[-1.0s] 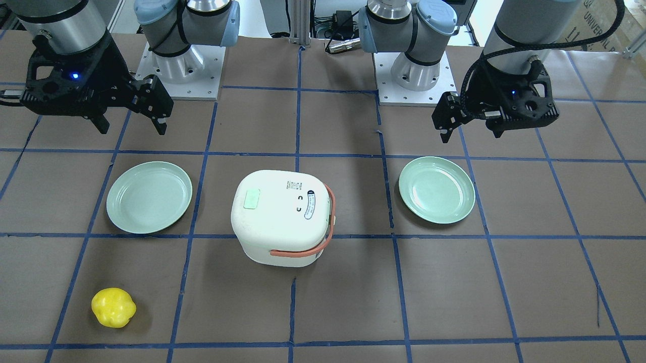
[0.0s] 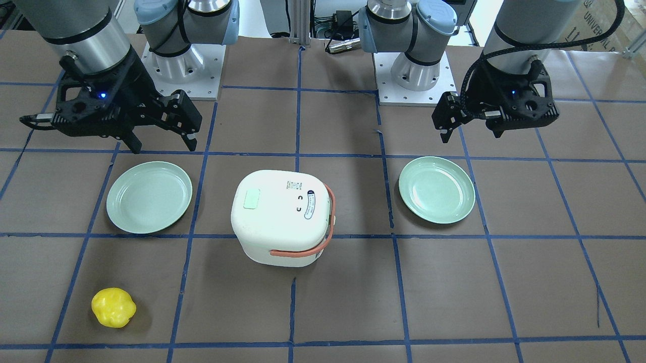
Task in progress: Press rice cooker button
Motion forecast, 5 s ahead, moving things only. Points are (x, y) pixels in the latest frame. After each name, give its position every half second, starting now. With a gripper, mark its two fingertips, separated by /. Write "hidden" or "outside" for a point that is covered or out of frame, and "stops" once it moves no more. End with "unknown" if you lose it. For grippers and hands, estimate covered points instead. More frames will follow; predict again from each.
robot's right gripper: (190, 143)/(138, 145) (229, 165)/(181, 164) (234, 185)/(220, 185) (236, 195)/(236, 195) (248, 203)/(247, 203) stops

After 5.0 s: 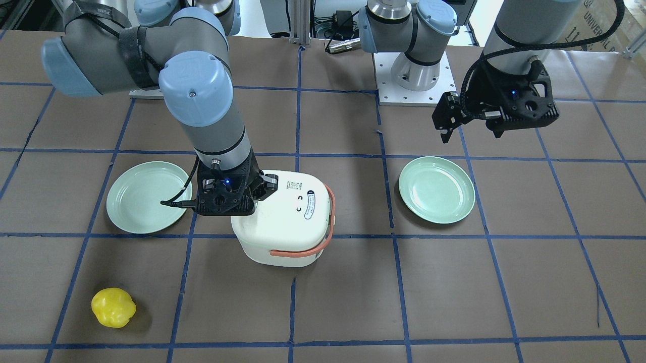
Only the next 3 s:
robot's right gripper: (250, 205)/(248, 205) (250, 204)/(248, 204) (244, 189)/(238, 189) (228, 167)/(209, 165) (156, 163)/(107, 161) (133, 142)/(72, 143) (140, 134)/(83, 135)

